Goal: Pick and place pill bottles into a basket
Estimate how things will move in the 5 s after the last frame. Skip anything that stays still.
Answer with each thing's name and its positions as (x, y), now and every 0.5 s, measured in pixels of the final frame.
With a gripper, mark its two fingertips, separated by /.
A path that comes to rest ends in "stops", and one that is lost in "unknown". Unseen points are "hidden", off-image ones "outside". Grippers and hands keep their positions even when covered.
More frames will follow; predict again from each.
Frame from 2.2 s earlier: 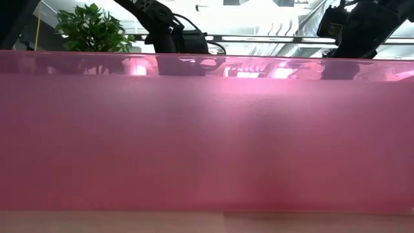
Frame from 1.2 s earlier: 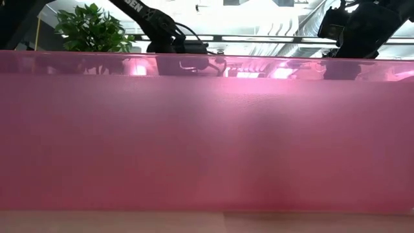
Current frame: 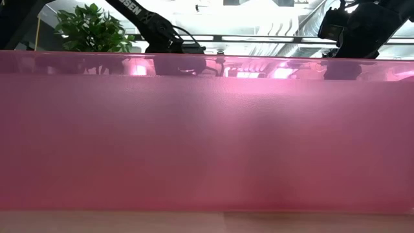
white pill bottle: hidden hidden hidden hidden hidden (178, 40) (171, 11) hidden hidden hidden (228, 62)
robot's left gripper: (180, 124)/(181, 122) (180, 124)/(181, 122) (181, 118)/(183, 115) (185, 107)/(186, 104) (185, 66)/(187, 61) (179, 35)/(179, 27) outside outside outside outside (226, 40)/(207, 20)

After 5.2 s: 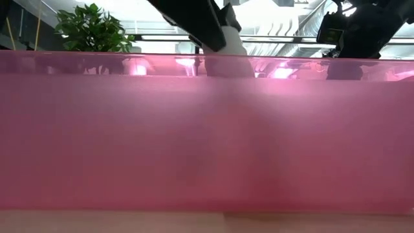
white pill bottle: (228, 62) (240, 57) (266, 67) (290, 85) (296, 127) (299, 137) stops
robot's left gripper: (236, 49)/(221, 29) (247, 43)/(232, 17) (265, 82)/(255, 59) (281, 59)/(275, 31) (272, 94)/(264, 73) (282, 97)/(276, 68) (285, 75)/(280, 37) (276, 13)/outside outside (225, 38)/(232, 34) (211, 55)/(215, 43)
robot's right gripper: (326, 83)/(320, 96) (326, 83)/(321, 97) (329, 85)/(325, 99) (329, 85)/(326, 99) (329, 85)/(326, 99) (329, 84)/(326, 99) (330, 84)/(326, 99) (330, 84)/(326, 99) (331, 84)/(326, 99) (337, 88)/(331, 102) (339, 90)/(332, 103)

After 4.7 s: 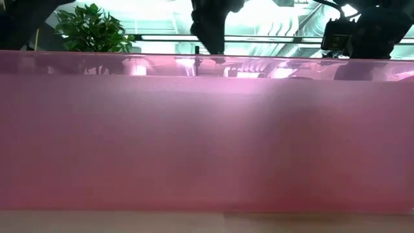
robot's left gripper: (215, 50)/(222, 43) (212, 55)/(215, 40) (208, 86)/(211, 76) (206, 102)/(209, 95) (210, 102)/(213, 97) (212, 102)/(215, 93) (211, 110)/(211, 104) (214, 116)/(215, 111) (215, 117)/(217, 110) (216, 117)/(218, 109) (205, 134)/(207, 128)

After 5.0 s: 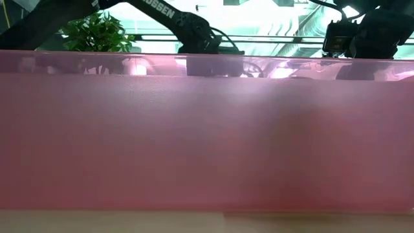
amber pill bottle: hidden hidden hidden hidden hidden hidden (223, 43) (212, 21) (190, 2) (177, 29) (188, 88)
robot's left gripper: (205, 134)/(207, 128) (210, 134)/(212, 126) (214, 132)/(216, 126) (215, 131)/(216, 127) (214, 131)/(215, 127) (218, 105)/(219, 99) (223, 66)/(221, 53) (221, 11)/outside outside (202, 32)/outside (209, 113)/(183, 103)

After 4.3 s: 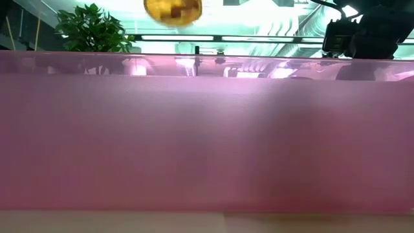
amber pill bottle: (173, 5) (184, 64) (194, 123) (200, 147) stops
robot's left gripper: outside (208, 94)/(180, 77) (206, 128)/(183, 125) (212, 127)/(191, 124) (215, 128)/(184, 123) (222, 91)/(195, 69) outside outside (202, 30)/(220, 20) (204, 70)/(222, 62) (202, 75)/(217, 67)
robot's right gripper: (343, 90)/(336, 104) (340, 88)/(333, 103) (339, 88)/(334, 103) (340, 88)/(334, 103) (340, 88)/(334, 103) (340, 88)/(334, 103) (340, 88)/(334, 103) (340, 88)/(334, 103) (337, 89)/(331, 102) (332, 91)/(327, 102) (295, 77)/(296, 83)

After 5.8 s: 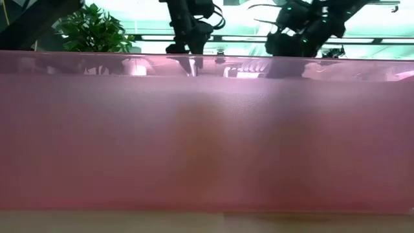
robot's left gripper: (189, 66)/(201, 60) (179, 73)/(189, 69) (171, 72)/(179, 62) (174, 83)/(180, 76) (173, 84)/(179, 78) (172, 85)/(178, 79) (170, 86)/(177, 79) (168, 92)/(175, 85) stops
robot's right gripper: (261, 87)/(265, 95) (257, 91)/(259, 97) (250, 103)/(251, 107) (246, 107)/(245, 110) (246, 115)/(244, 118) (244, 111)/(241, 116) (240, 114)/(238, 119) (241, 121)/(238, 126) (241, 128)/(238, 133) (242, 132)/(240, 134) (242, 121)/(240, 123)

